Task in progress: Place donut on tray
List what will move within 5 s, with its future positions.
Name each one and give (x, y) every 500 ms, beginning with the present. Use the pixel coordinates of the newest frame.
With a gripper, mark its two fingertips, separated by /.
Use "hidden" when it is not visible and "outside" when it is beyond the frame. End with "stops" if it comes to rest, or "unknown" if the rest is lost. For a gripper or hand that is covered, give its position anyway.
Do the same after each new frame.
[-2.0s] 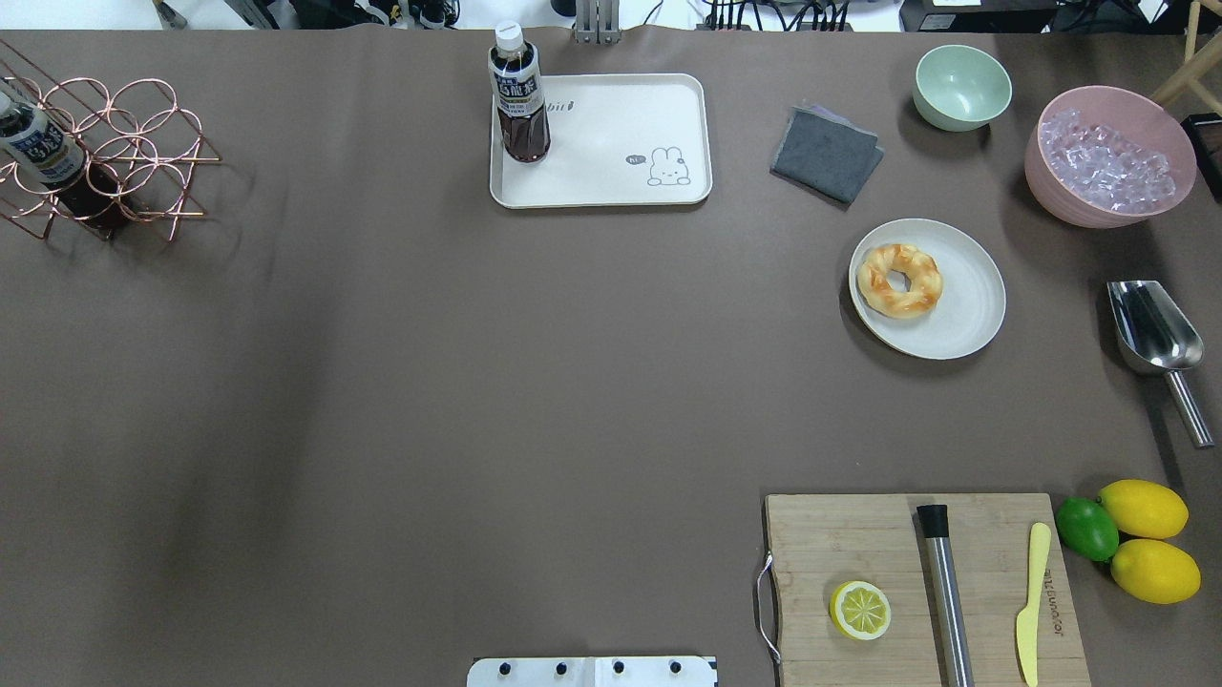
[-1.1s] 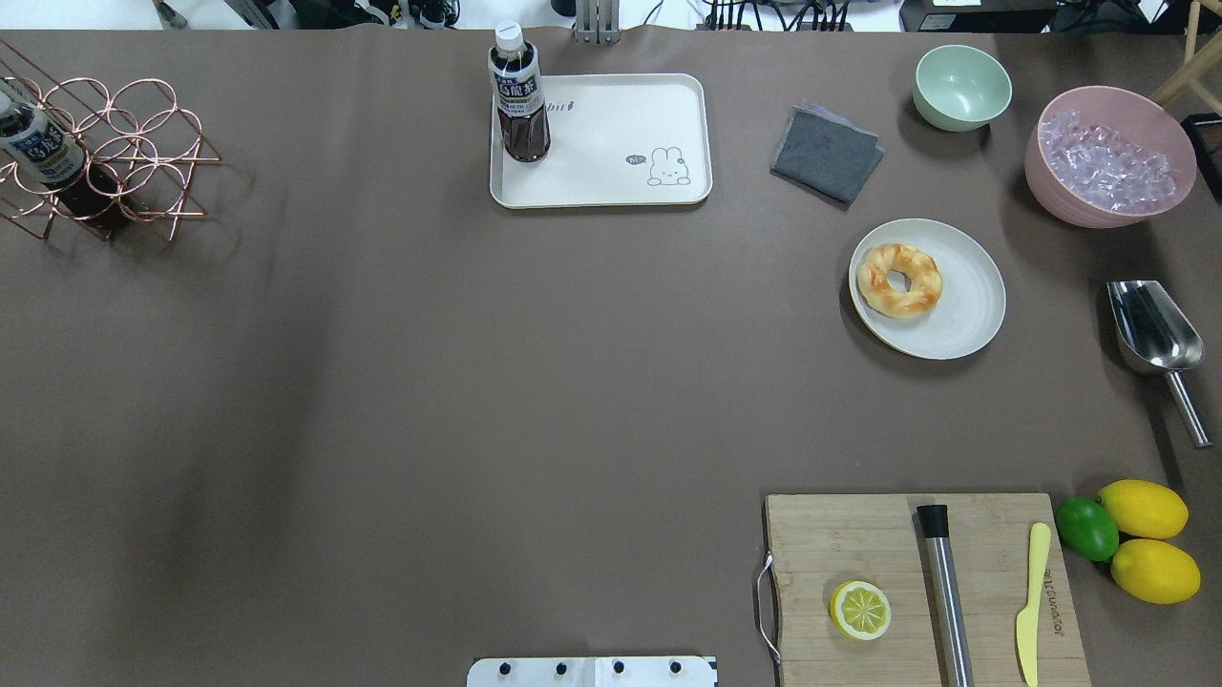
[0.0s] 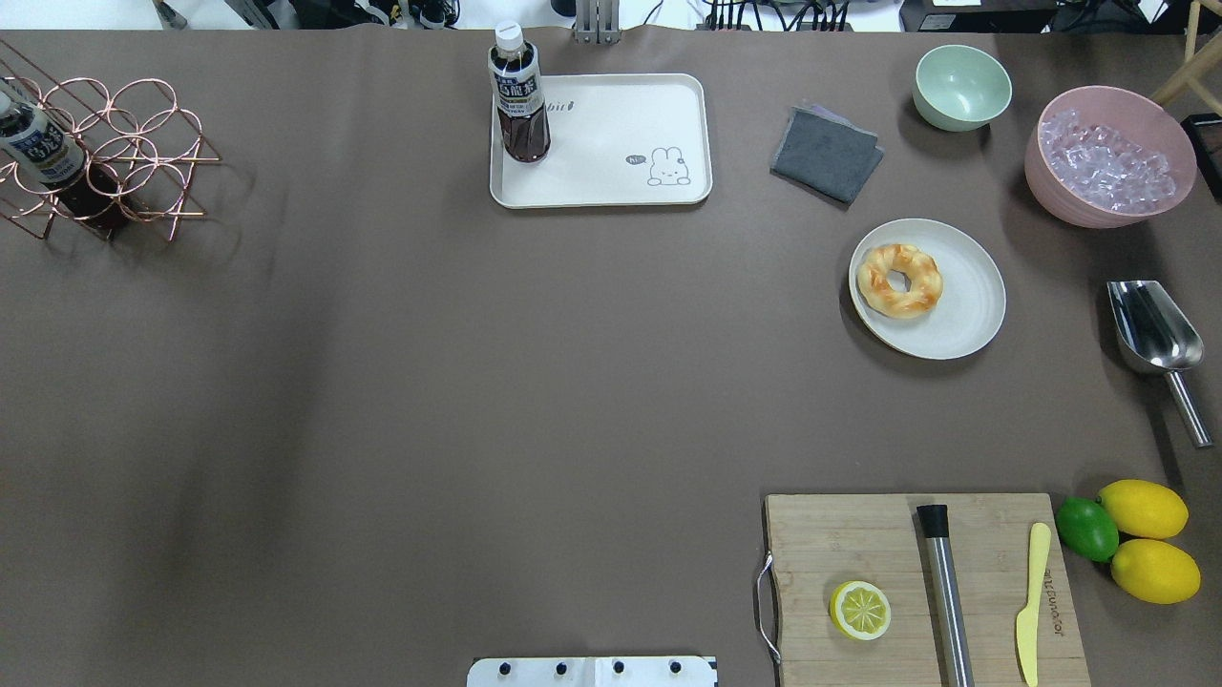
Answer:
black robot gripper: outside outside outside outside outside (1134, 267)/(1140, 268) (1064, 275)/(1073, 275) (995, 283)/(1007, 281) (965, 291)/(979, 289) stops

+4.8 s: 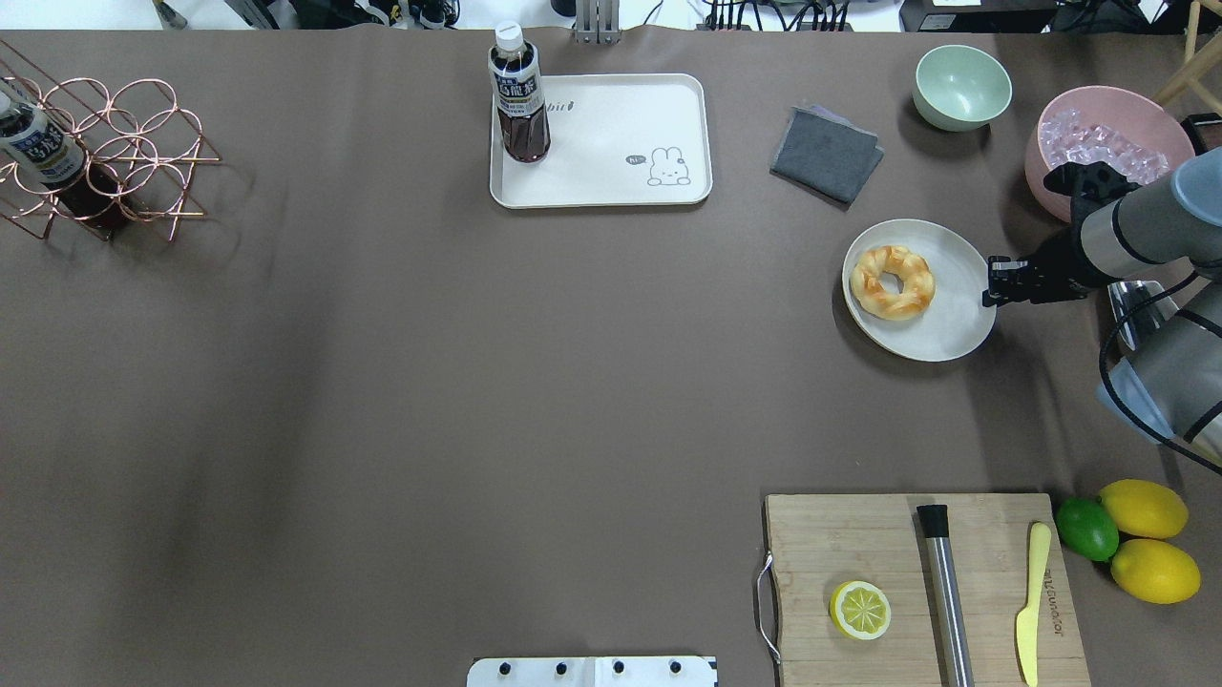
white round plate: (918, 290) (886, 274) (821, 222) (754, 168) (696, 127) (666, 125) (635, 123) (622, 125) stops
golden donut: (892, 282) (859, 268) (796, 216) (730, 162) (674, 121) (644, 119) (615, 116) stops
black robot gripper: (983, 300)/(987, 300) (958, 282)/(962, 283) (891, 234)/(896, 236) (821, 184)/(826, 187) (761, 146)/(766, 150) (728, 144)/(733, 149) (695, 142)/(699, 148) (691, 129)/(696, 131) (706, 108)/(715, 104) (745, 100)/(756, 91) (880, 139)/(889, 134)

